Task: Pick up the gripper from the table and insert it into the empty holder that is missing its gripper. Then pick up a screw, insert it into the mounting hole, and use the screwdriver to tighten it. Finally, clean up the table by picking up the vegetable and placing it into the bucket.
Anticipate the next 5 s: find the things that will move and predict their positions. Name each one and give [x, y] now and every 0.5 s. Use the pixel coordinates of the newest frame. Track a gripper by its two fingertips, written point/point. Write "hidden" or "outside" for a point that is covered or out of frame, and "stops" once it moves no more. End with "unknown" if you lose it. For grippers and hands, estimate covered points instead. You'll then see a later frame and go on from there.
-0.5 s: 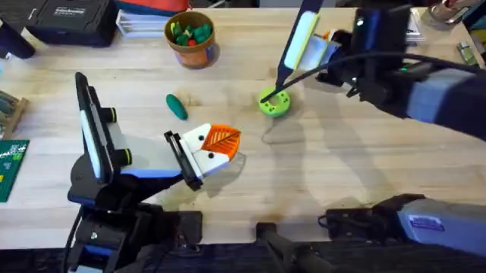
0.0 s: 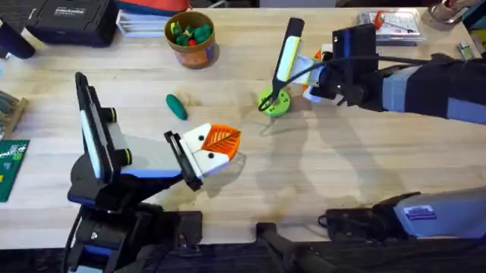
green toy cucumber: [177, 107] [177, 107] [177, 107] [177, 107] [177, 107] [177, 107] [177, 107] [175, 105] [176, 86] [182, 44] [186, 30]
robot's left gripper: [242, 134]/[242, 134] [236, 125]/[248, 144] [229, 112]/[254, 149] [182, 87]/[223, 104] [153, 78]/[197, 75] [153, 105]/[184, 81] [169, 113]/[195, 92] [182, 107]/[182, 107] [181, 70]/[181, 70] [182, 9]/[182, 9] [177, 35]/[195, 15]
robot's right gripper: [311, 81]/[319, 61] [311, 76]/[335, 44] [324, 42]/[366, 10] [313, 43]/[355, 12] [313, 43]/[354, 12] [313, 43]/[354, 12] [313, 43]/[354, 12] [313, 49]/[352, 19] stops

